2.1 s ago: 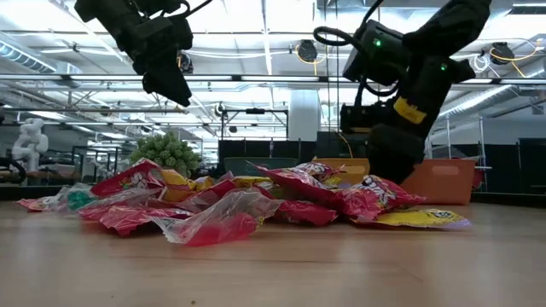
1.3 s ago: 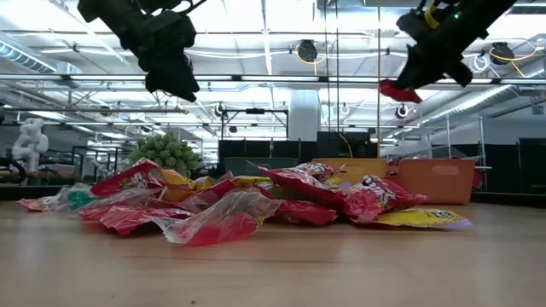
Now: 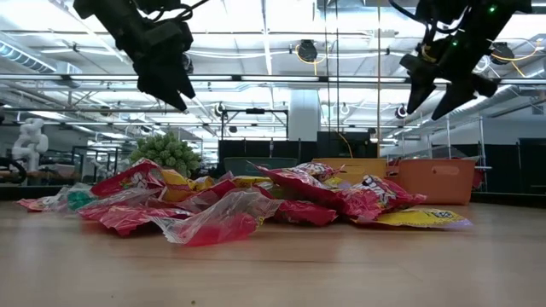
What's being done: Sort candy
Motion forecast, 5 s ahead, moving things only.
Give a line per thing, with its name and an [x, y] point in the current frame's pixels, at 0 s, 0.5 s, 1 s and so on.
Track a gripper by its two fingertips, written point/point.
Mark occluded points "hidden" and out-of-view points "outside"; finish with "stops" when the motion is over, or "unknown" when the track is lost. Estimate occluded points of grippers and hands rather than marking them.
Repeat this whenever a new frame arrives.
yellow candy packet: [251, 183] [251, 183] [251, 183] [251, 190] [252, 199] [253, 200] [250, 198] [255, 178] [270, 128] [304, 79] hidden
yellow M&M's packet: [415, 218] [415, 218] [415, 218] [416, 218] [426, 219] stops
red Skittles packet: [377, 198] [377, 198] [377, 198] [381, 198] [393, 198] [395, 198] stops
red Skittles packet: [299, 184] [299, 184] [299, 184] [303, 186] [311, 184] [312, 184] [312, 184] [318, 183] [323, 183] stops
robot's left gripper: [185, 110]/[193, 98] [202, 109]/[212, 92] [240, 155]/[242, 143] [255, 206]/[268, 208] [265, 188]/[280, 190] [251, 178]/[264, 178] [241, 197]/[256, 200] [246, 190]/[249, 190] [261, 116]/[261, 116] [299, 71]/[299, 70] [318, 106]/[321, 104]
robot's right gripper: [408, 115]/[432, 120] [419, 114]/[442, 124] [422, 106]/[443, 119] [433, 108]/[449, 120] [441, 102]/[457, 115] [444, 98]/[459, 112] [444, 98]/[459, 112] [445, 98]/[459, 112] [446, 99]/[459, 112] [440, 95]/[455, 110] [428, 90]/[448, 107]

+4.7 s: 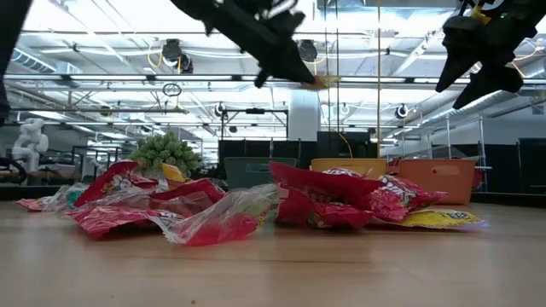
yellow candy packet: hidden hidden hidden hidden hidden hidden hidden [253, 108] [308, 95] hidden hidden
robot's left gripper: [314, 83]/[314, 83] [324, 115]/[331, 111] [310, 99]/[317, 94] [252, 119]/[264, 115] [229, 138]/[247, 134] [237, 204]/[258, 204] [237, 189]/[237, 189] [262, 97]/[262, 97] [329, 97]/[331, 96] [344, 117]/[354, 108] [323, 97]/[332, 89]
robot's right gripper: [437, 94]/[454, 109] [427, 90]/[449, 107] [425, 92]/[448, 107] [426, 93]/[447, 108] [427, 93]/[446, 107] [428, 91]/[446, 107] [429, 89]/[446, 107] [422, 84]/[438, 103] [417, 81]/[435, 101] stops

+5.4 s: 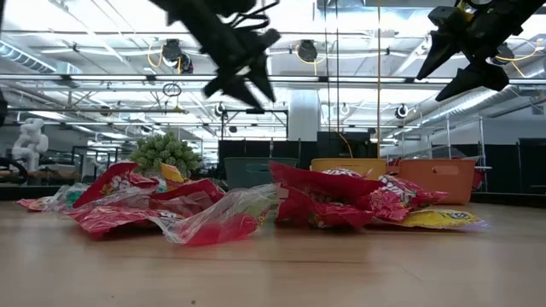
robot's left gripper: [262, 110]/[274, 102] [227, 173]/[243, 169] [219, 209]/[221, 209] [251, 112]/[251, 112] [305, 94]/[305, 94] [342, 103]/[346, 101] [338, 110]/[346, 106] [334, 108]/[343, 103] [304, 70]/[310, 62] [233, 65]/[236, 49] [192, 77]/[192, 64]
robot's right gripper: [417, 82]/[435, 101] [419, 81]/[435, 101] [423, 82]/[439, 103] [425, 84]/[441, 104] [423, 85]/[442, 105] [421, 86]/[443, 106] [421, 87]/[443, 106] [421, 87]/[443, 106] [391, 60]/[402, 86] [381, 83]/[377, 105] [334, 172]/[335, 179]

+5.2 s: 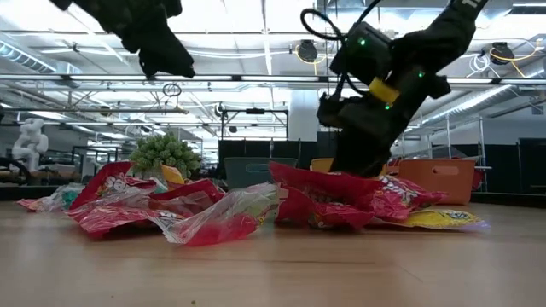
robot's left gripper: [194, 77]/[192, 65] [183, 102]/[178, 92] [183, 115]/[181, 107] [181, 110]/[174, 100] [188, 102]/[184, 91] [188, 108]/[187, 97] stops
robot's right gripper: [324, 200]/[329, 205] [322, 141]/[323, 142] [338, 90]/[341, 90] [335, 118]/[354, 123] [338, 128]/[352, 133] [341, 155]/[346, 155] [340, 167]/[342, 166] [342, 174]/[342, 174] [334, 172]/[334, 172] [333, 166]/[333, 166] [354, 124]/[358, 126]

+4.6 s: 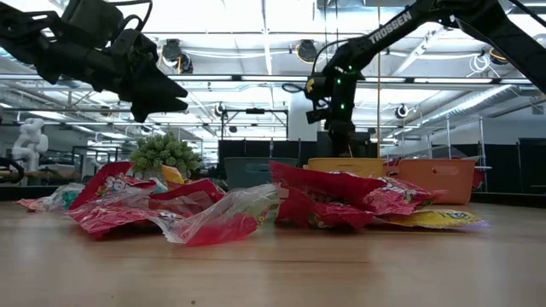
small pink candy: hidden hidden hidden hidden hidden hidden [311, 105] [270, 114] hidden hidden hidden
yellow M&M's packet: [429, 219] [429, 219] [429, 219] [429, 219] [429, 219] [437, 220] [451, 223] stops
red Skittles packet: [397, 197] [397, 197] [397, 197] [397, 197] [397, 197] [403, 196] [411, 197] stops
robot's right gripper: [333, 161]/[332, 160] [354, 112]/[358, 114] [367, 56]/[375, 63] [351, 145]/[357, 147] [332, 165]/[350, 171] [336, 218]/[349, 218] [313, 94]/[314, 94] [267, 73]/[272, 76] [264, 83]/[280, 92] [294, 77]/[309, 86] [318, 74]/[334, 80]

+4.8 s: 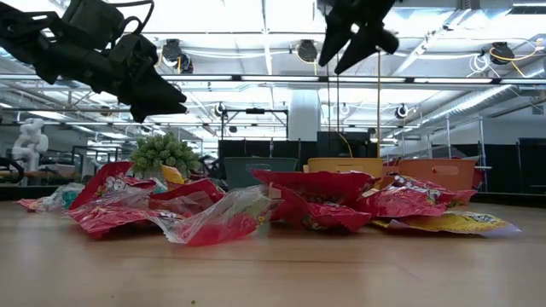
yellow candy packet: [370, 193] [370, 193] [348, 167] [319, 136] [291, 104] [294, 88] [320, 109] [345, 127] hidden hidden hidden
yellow M&M's packet: [452, 223] [452, 223] [459, 223] [468, 224] [476, 225] stops
red Skittles packet: [411, 198] [411, 198] [416, 199] [422, 200] [428, 201] stops
red Skittles packet: [315, 185] [315, 185] [318, 186] [322, 187] stops
robot's left gripper: [186, 111]/[186, 100] [185, 112]/[185, 102] [174, 131]/[174, 122] [174, 132]/[173, 123] [175, 130]/[174, 121] [174, 131]/[174, 121] [175, 130]/[174, 121] [175, 132]/[175, 124] stops
robot's right gripper: [321, 67]/[335, 74] [292, 117]/[311, 125] [263, 179]/[282, 180] [276, 206]/[277, 206] [264, 106]/[264, 106] [258, 91]/[258, 91] [301, 119]/[301, 119] [325, 137]/[329, 137] [312, 125]/[322, 128] [269, 134]/[279, 138] [263, 202]/[273, 200]

